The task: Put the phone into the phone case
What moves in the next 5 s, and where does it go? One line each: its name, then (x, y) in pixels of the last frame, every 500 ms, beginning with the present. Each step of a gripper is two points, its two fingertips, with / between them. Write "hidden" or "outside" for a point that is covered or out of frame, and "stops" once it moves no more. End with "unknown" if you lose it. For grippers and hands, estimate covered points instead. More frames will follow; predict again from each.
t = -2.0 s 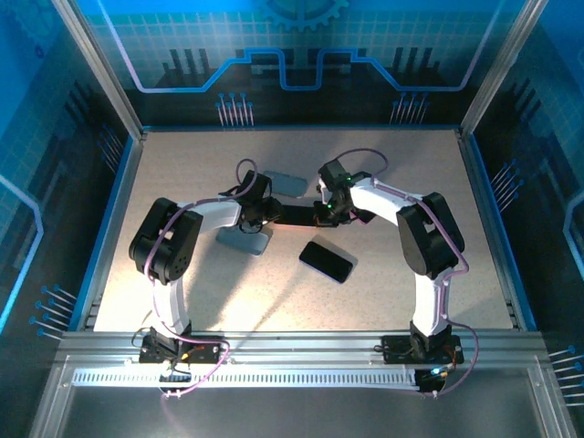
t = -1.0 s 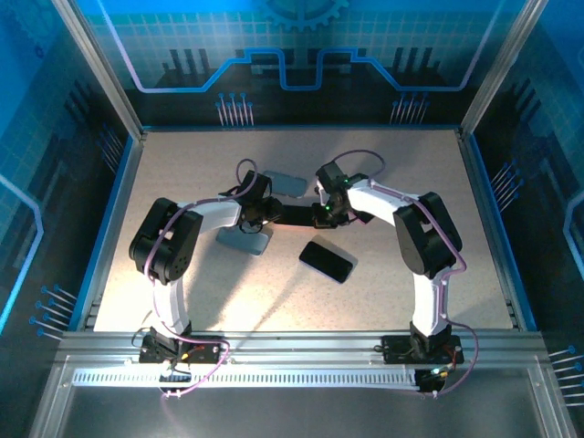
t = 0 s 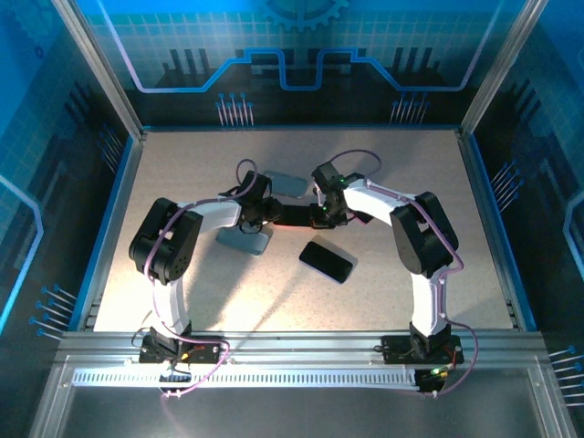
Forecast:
robot's right gripper: (318, 232)/(318, 232) (318, 233)/(318, 233) (317, 233)/(318, 233) (314, 234)/(315, 234) (299, 243)/(300, 243) (314, 221)/(315, 221) (317, 224)/(317, 224) (316, 227)/(317, 226) (316, 229)/(317, 229) stops

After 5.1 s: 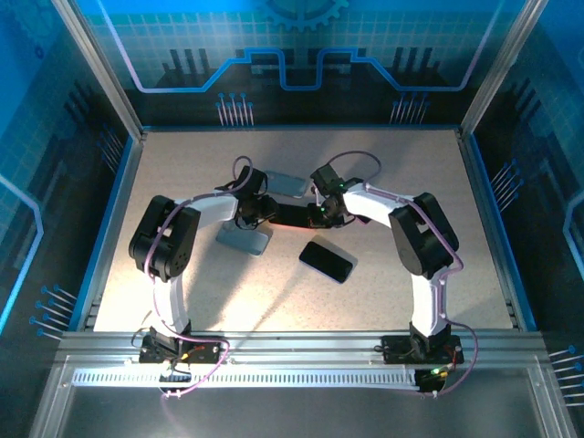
red-edged phone: (293, 216) (293, 220) (295, 223) (297, 224) (297, 224) (297, 223) (301, 221) (305, 218) (312, 209) (310, 197) (307, 185)
clear phone case: (284, 184) (284, 184) (284, 184) (284, 184) (284, 184) (284, 184) (284, 184) (285, 183) hidden hidden (272, 176)
robot's left gripper: (268, 218)/(276, 214) (272, 210)/(279, 207) (284, 201)/(291, 198) (280, 194)/(287, 192) (276, 206)/(283, 203) (282, 207)/(289, 204) (283, 209)/(290, 207) (300, 199)/(307, 197) (312, 190)/(319, 188) (303, 180)/(309, 177) (299, 170)/(306, 166)
robot's right gripper: (314, 231)/(315, 231) (305, 239)/(306, 239) (298, 236)/(299, 236) (312, 225)/(312, 225) (315, 234)/(316, 234) (315, 238)/(316, 238) (315, 239)/(316, 239) (316, 235)/(317, 235) (323, 226)/(324, 226) (323, 211)/(323, 212) (320, 200)/(320, 200)

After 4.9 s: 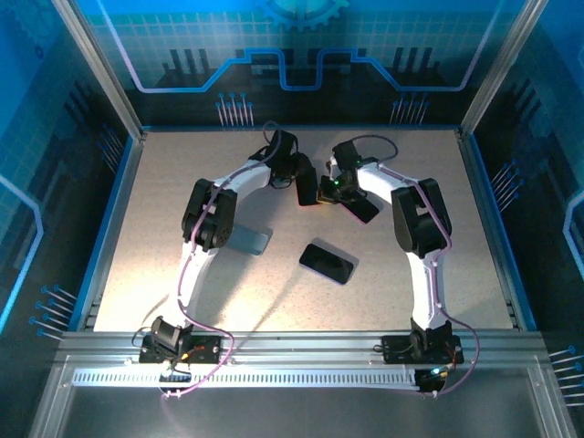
clear phone case: (273, 176) (271, 175) (271, 175) (270, 175) (267, 178) (264, 183) (262, 187) stops
robot's left gripper: (299, 171)/(306, 167) (299, 169)/(306, 165) (299, 170)/(306, 166) (288, 172)/(297, 167) (277, 173)/(286, 168) (272, 180)/(281, 176) (262, 190)/(270, 186) (261, 188)/(269, 184) (261, 191)/(269, 187) (270, 197)/(278, 193) (289, 194)/(299, 190)
robot's right gripper: (320, 201)/(321, 201) (319, 199)/(319, 199) (319, 199)/(319, 199) (332, 179)/(345, 182) (356, 182)/(373, 187) (355, 196)/(375, 202) (345, 211)/(366, 216) (334, 199)/(361, 197) (338, 210)/(361, 205) (341, 209)/(359, 205) (343, 212)/(360, 208)

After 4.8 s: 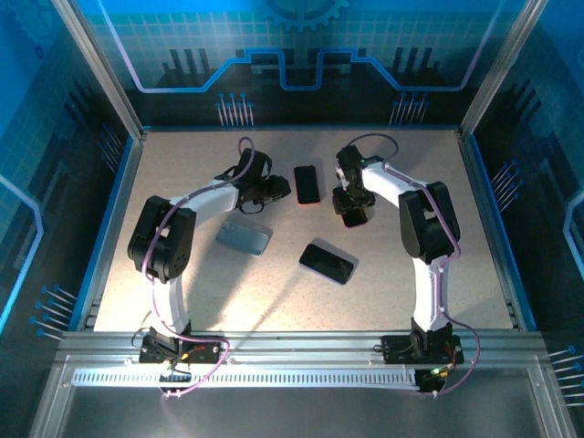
pink-edged phone: (350, 206) (347, 207) (342, 210) (339, 208) (336, 208) (331, 204) (328, 191) (322, 184) (321, 176) (325, 178) (326, 184)
robot's left gripper: (278, 195)/(287, 191) (298, 198)/(308, 192) (315, 193)/(325, 187) (317, 198)/(327, 192) (324, 198)/(330, 195) (326, 196)/(327, 195) (317, 179)/(318, 178) (310, 173)/(311, 172) (308, 165)/(309, 164) (312, 169)/(313, 168) (302, 189)/(312, 180)
robot's right gripper: (342, 210)/(360, 206) (339, 211)/(356, 207) (335, 214)/(351, 210) (331, 212)/(347, 209) (327, 211)/(344, 208) (322, 210)/(341, 208) (336, 195)/(351, 203) (336, 178)/(344, 189) (337, 184)/(344, 197) (336, 184)/(338, 188) (339, 185)/(340, 187)

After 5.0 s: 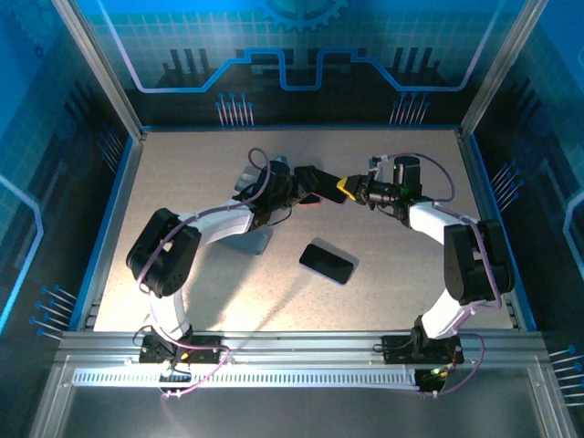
pink-edged phone: (326, 184) (325, 181) (327, 186) (329, 197) (327, 208) (301, 214) (297, 216) (296, 219) (295, 222) stops
clear phone case: (260, 186) (260, 186) (260, 188) (278, 212) (277, 220) (274, 220) (276, 221) (286, 228) stops
robot's left gripper: (302, 189)/(312, 180) (274, 187)/(284, 180) (273, 191)/(283, 187) (291, 217)/(302, 212) (278, 220)/(287, 212) (251, 197)/(260, 188) (253, 203)/(262, 195) (264, 222)/(272, 213) (263, 224)/(271, 214) (260, 214)/(269, 205) (265, 216)/(275, 208)
robot's right gripper: (339, 186)/(340, 187) (339, 180)/(340, 181) (342, 184)/(343, 185) (345, 195)/(346, 196) (340, 204)/(341, 205) (312, 210)/(313, 211) (309, 210)/(311, 211) (308, 214)/(310, 215) (308, 219)/(309, 220) stops

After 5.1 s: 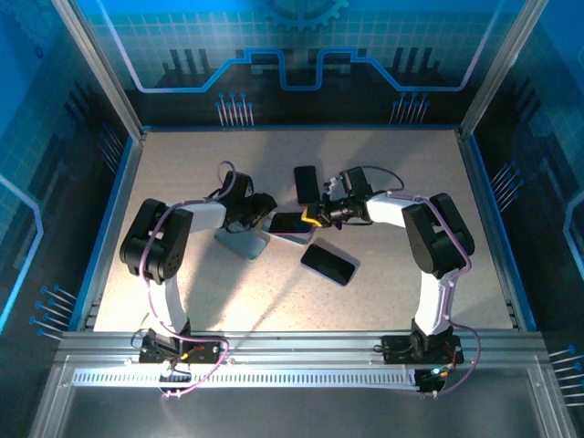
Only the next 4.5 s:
robot's left gripper: (265, 216)/(275, 208) (263, 218)/(272, 210) (260, 225)/(268, 216) (260, 224)/(268, 216) (262, 226)/(271, 217) (264, 226)/(272, 217) (263, 222)/(272, 214) (276, 211)/(285, 204) stops
robot's right gripper: (304, 219)/(305, 220) (297, 216)/(298, 217) (294, 213)/(296, 214) (294, 213)/(297, 215) (292, 210)/(306, 216) (292, 207)/(312, 213) (297, 209)/(319, 214) (314, 216)/(314, 216) (315, 222)/(316, 222) (314, 226)/(315, 226)

